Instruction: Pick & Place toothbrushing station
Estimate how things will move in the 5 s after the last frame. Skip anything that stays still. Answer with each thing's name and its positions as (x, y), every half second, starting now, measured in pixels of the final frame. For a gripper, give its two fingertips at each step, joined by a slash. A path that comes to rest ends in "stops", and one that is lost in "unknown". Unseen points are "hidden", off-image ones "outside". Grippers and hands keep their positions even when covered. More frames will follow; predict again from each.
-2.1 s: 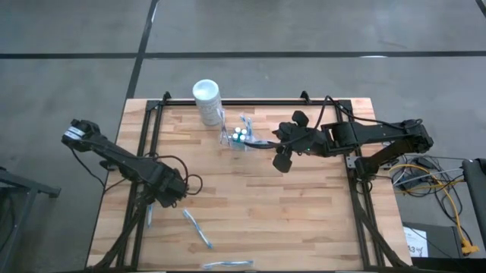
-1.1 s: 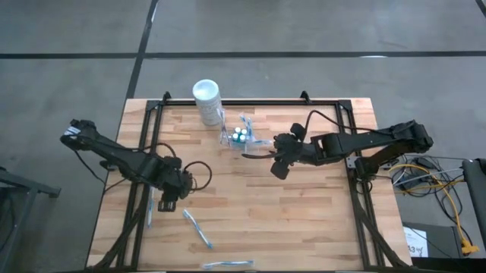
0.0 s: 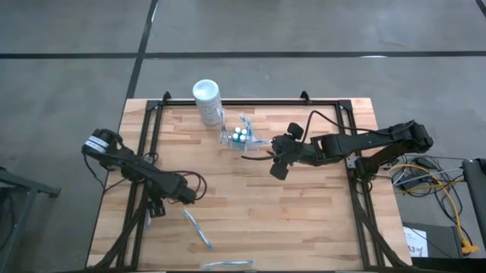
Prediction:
wrapped blue toothbrush: (150, 212) (150, 212) (150, 212) (150, 212) hidden hidden hidden (178, 199) stops
robot's left gripper: (145, 193)/(146, 203) (148, 201)/(149, 210) (151, 214)/(152, 223) (148, 216)/(151, 224) (151, 221)/(153, 230) (165, 223)/(166, 232) (172, 208)/(174, 216) (180, 191)/(182, 199) (168, 170)/(176, 175) (177, 169)/(186, 172) (173, 173)/(182, 176)

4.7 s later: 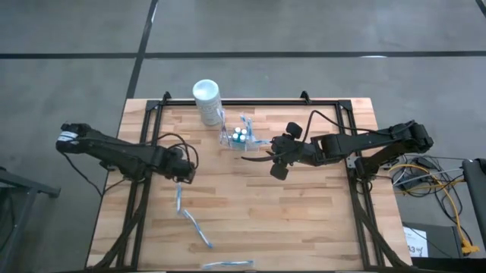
wrapped blue toothbrush: (178, 196) (178, 196) (178, 196) (172, 192) (174, 189) (187, 170) (203, 147) (219, 124) (234, 126) (250, 128) (259, 128)
robot's left gripper: (173, 171)/(182, 174) (176, 173)/(185, 175) (176, 174)/(185, 176) (180, 174)/(182, 175) (184, 172)/(184, 173) (198, 151)/(199, 151) (208, 113)/(209, 114) (222, 114)/(223, 115) (238, 111)/(239, 112) (258, 113)/(258, 114) (265, 120)/(266, 121)
robot's right gripper: (267, 151)/(270, 143) (267, 152)/(270, 143) (267, 152)/(270, 143) (267, 152)/(270, 143) (267, 152)/(270, 143) (267, 152)/(270, 143) (267, 150)/(270, 142) (278, 144)/(283, 136) (286, 149)/(290, 140) stops

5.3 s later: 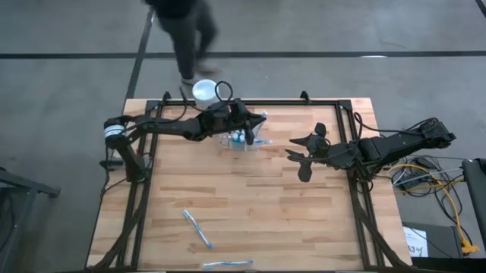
robot's left gripper: (265, 117)/(265, 118) (263, 124)/(264, 125) (262, 125)/(263, 127) (262, 122)/(265, 128) (264, 110)/(267, 116) (265, 107)/(269, 114) (267, 118)/(269, 126) (223, 108)/(227, 114) (199, 135)/(201, 140) (187, 152)/(191, 155) (178, 175)/(184, 175)
robot's right gripper: (286, 150)/(289, 141) (286, 150)/(289, 142) (286, 150)/(289, 142) (286, 150)/(289, 141) (286, 150)/(289, 141) (286, 150)/(289, 141) (282, 146)/(286, 138) (280, 127)/(286, 122) (281, 126)/(287, 120) (280, 127)/(287, 121) (278, 131)/(284, 124)

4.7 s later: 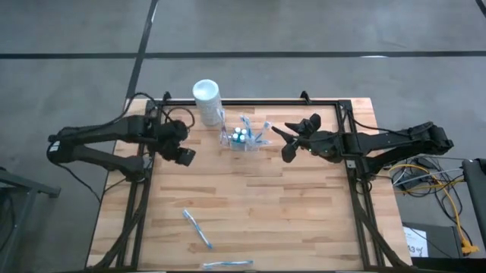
wrapped blue toothbrush: (260, 133) (260, 133) (260, 133) (260, 133) (260, 133) (260, 133) (260, 133) (260, 135) (258, 138) (256, 141) (248, 152)
robot's left gripper: (183, 159)/(188, 161) (180, 193)/(187, 191) (201, 182)/(206, 181) (201, 162)/(205, 163) (195, 153)/(198, 155) stops
robot's right gripper: (279, 130)/(284, 124) (279, 131)/(284, 124) (281, 132)/(286, 126) (282, 134)/(288, 130) (280, 122)/(283, 124) (279, 121)/(281, 124) (272, 115)/(274, 119) (260, 119)/(262, 123) (256, 128)/(259, 131) (252, 138)/(255, 141) (247, 154)/(250, 156)

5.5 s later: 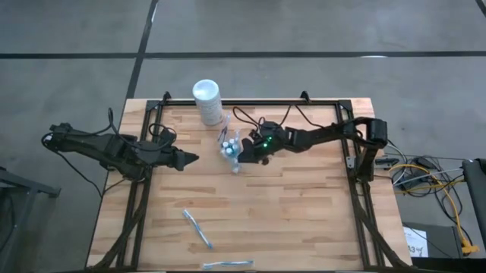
robot's left gripper: (196, 155)/(199, 157) (196, 155)/(199, 157) (195, 155)/(198, 156) (195, 154)/(197, 156) (195, 154)/(197, 156) (194, 154)/(197, 156) (194, 152)/(197, 155) (194, 161)/(196, 165) (187, 177)/(192, 177) (184, 205)/(191, 205) (187, 206)/(193, 205)
robot's right gripper: (235, 160)/(238, 161) (237, 157)/(240, 158) (242, 145)/(245, 147) (247, 150)/(251, 151) (246, 158)/(250, 159) (240, 146)/(242, 147) (264, 136)/(263, 132) (282, 140)/(281, 134) (280, 147)/(279, 140) stops

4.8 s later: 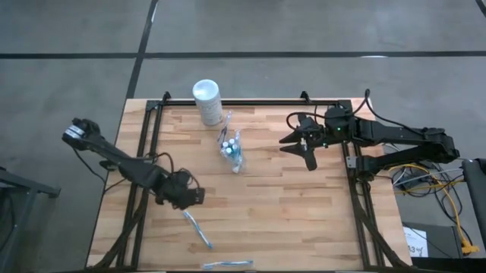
robot's left gripper: (191, 202)/(197, 203) (193, 208)/(199, 207) (211, 224)/(217, 222) (195, 217)/(201, 216) (192, 219)/(197, 218) (189, 218)/(195, 217) (189, 217)/(194, 217) (189, 218)/(195, 217) (190, 218)/(195, 218) (191, 218)/(196, 218) (185, 221)/(190, 221)
robot's right gripper: (280, 149)/(279, 143) (277, 151)/(276, 145) (272, 154)/(271, 148) (264, 161)/(264, 155) (256, 167)/(255, 162) (283, 166)/(280, 159) (293, 168)/(291, 162) (297, 167)/(295, 161) stops

